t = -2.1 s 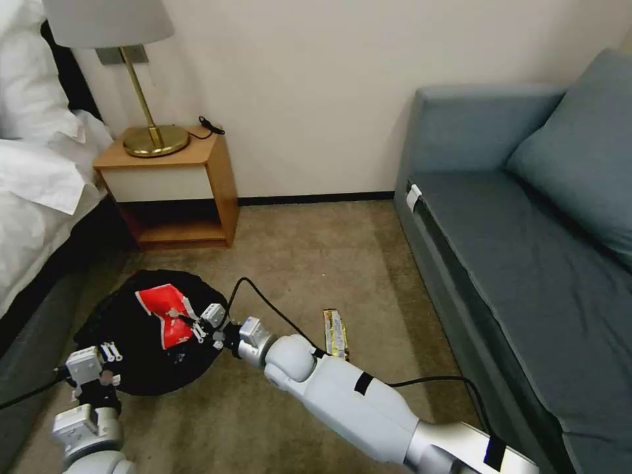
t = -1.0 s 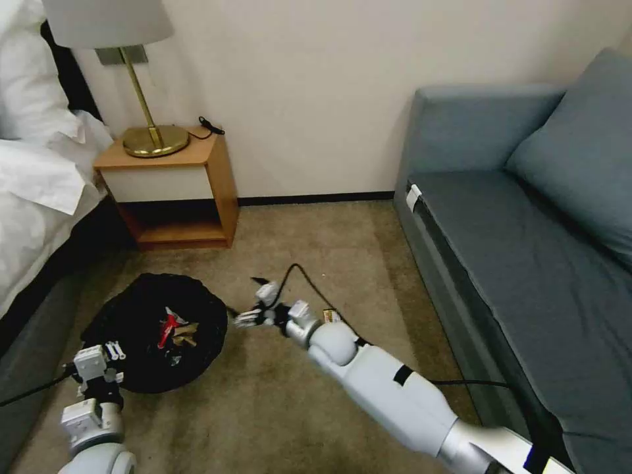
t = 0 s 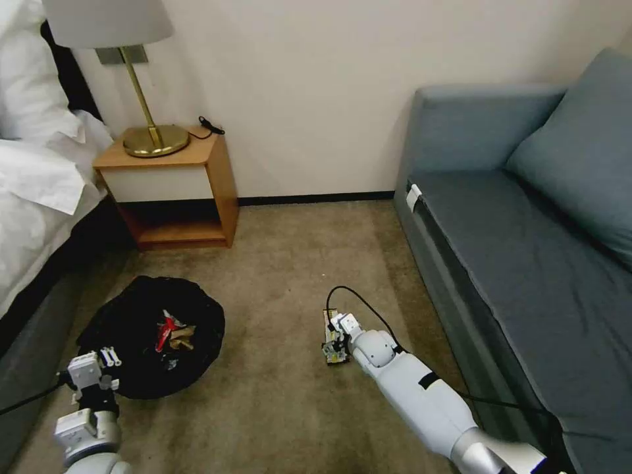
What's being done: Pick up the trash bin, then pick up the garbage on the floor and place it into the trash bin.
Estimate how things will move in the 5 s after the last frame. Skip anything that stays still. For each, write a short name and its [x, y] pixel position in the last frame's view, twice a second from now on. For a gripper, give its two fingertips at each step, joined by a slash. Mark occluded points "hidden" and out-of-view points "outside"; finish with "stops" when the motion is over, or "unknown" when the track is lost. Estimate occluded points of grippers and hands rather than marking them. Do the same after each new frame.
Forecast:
trash bin with black liner: [151, 338] [152, 336] [153, 335] [152, 335] [152, 336] [153, 335] [154, 334] [155, 332] [156, 331] [162, 330] [163, 330]
red snack wrapper: [165, 333] [166, 331] [167, 330] [166, 330] [166, 331] [167, 330] [167, 329] [168, 327] [170, 327] [177, 325] [179, 324]
yellow snack wrapper: [336, 336] [335, 336] [334, 337] [333, 337] [334, 338] [327, 332] [294, 303] [220, 278] [163, 318] [169, 312] [173, 352]
robot's left gripper: [101, 330]/[104, 330] [101, 330]/[104, 329] [104, 327]/[107, 326] [103, 327]/[106, 326] [103, 329]/[106, 328] [102, 328]/[105, 327] [103, 327]/[106, 326] [106, 324]/[109, 324] [108, 323]/[111, 323] [116, 321]/[119, 320] [116, 321]/[119, 320]
robot's right gripper: [347, 325]/[323, 343] [341, 335]/[317, 354] [348, 335]/[324, 353] [343, 341]/[327, 353] [339, 347]/[331, 354] [335, 342]/[335, 342] [304, 310]/[304, 310] [221, 284]/[221, 284] [181, 330]/[181, 331] [184, 321]/[179, 326] [193, 316]/[172, 340]

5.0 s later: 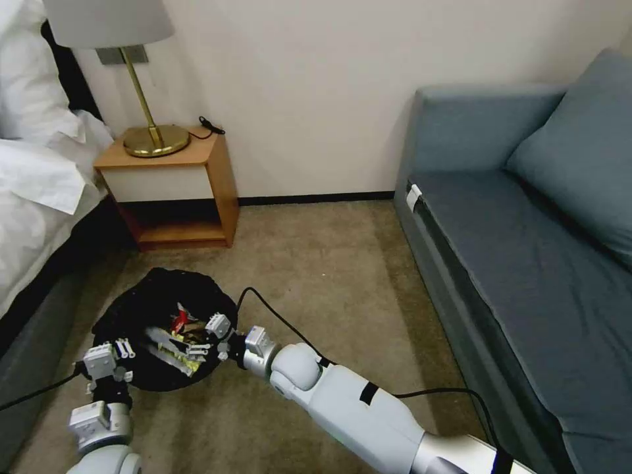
trash bin with black liner: [163, 330] [158, 324] [153, 310] [154, 326] [154, 336] stops
red snack wrapper: [179, 324] [173, 320] [171, 308] [160, 329] [153, 343] stops
yellow snack wrapper: [173, 352] [171, 350] [178, 326] hidden hidden hidden hidden hidden hidden hidden hidden
robot's left gripper: [116, 321]/[119, 320] [101, 329]/[104, 328] [109, 334]/[110, 332] [114, 355]/[119, 346] [61, 325]/[97, 302] [95, 279]/[155, 274] stops
robot's right gripper: [193, 316]/[172, 340] [237, 262]/[205, 287] [295, 257]/[265, 274] [304, 267]/[274, 284] [314, 265]/[282, 279] [351, 265]/[317, 272] [359, 268]/[324, 273] stops

